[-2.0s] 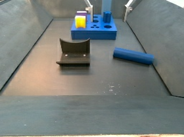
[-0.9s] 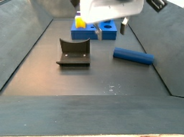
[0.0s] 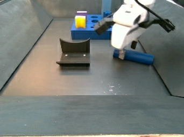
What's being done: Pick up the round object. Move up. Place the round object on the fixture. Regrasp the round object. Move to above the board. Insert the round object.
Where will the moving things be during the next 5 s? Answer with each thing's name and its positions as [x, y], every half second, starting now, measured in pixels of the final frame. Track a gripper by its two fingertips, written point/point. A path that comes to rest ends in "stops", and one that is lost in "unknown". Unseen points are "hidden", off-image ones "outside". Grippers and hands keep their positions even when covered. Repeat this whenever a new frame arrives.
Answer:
blue cylinder: [133, 56] [133, 56] [133, 53] [132, 54] [132, 54] [134, 50] [137, 41] [139, 32] [141, 22] [139, 11] [137, 0]
gripper: [123, 58]/[132, 49] [130, 62]/[137, 53] [131, 60]/[135, 54] [130, 60]/[133, 56] [131, 61]/[134, 56] [132, 56]/[135, 52] [135, 47]/[138, 43] [136, 39]/[139, 35] [140, 28]/[143, 24] [142, 15]/[146, 13] [129, 4]/[137, 3]

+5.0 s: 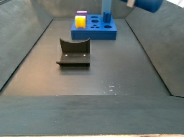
blue cylinder: [137, 0] [127, 0] [116, 1] [106, 1] [96, 3] [86, 6] [76, 6] [75, 19] [75, 36] [74, 42] [74, 42]
gripper: [129, 4]/[137, 3] outside outside [97, 6]/[109, 7] [88, 11]/[99, 11] [79, 12]/[90, 12] [70, 12]/[81, 12] [70, 25]/[80, 25] [70, 42]/[79, 42] [64, 47]/[84, 46] [62, 36]/[83, 35]

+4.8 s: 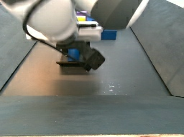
gripper: [63, 41]/[83, 40] [60, 26]/[83, 25] [58, 5]/[81, 3] outside outside outside outside outside outside [62, 10]/[85, 8] [64, 27]/[85, 25]

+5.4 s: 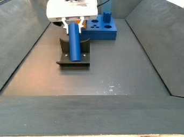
blue cylinder: [75, 42] [80, 29] [85, 16] hidden hidden hidden hidden hidden hidden hidden [93, 1]
gripper: [69, 35]/[81, 34] [74, 24]/[84, 23] [81, 3]/[91, 3] outside outside outside outside outside outside outside outside

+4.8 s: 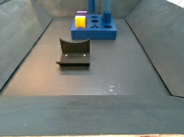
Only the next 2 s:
blue cylinder: [92, 0] [95, 3] [96, 6] [95, 11] [94, 14]
gripper: outside outside outside [90, 2]/[97, 2] [90, 7]/[97, 7]

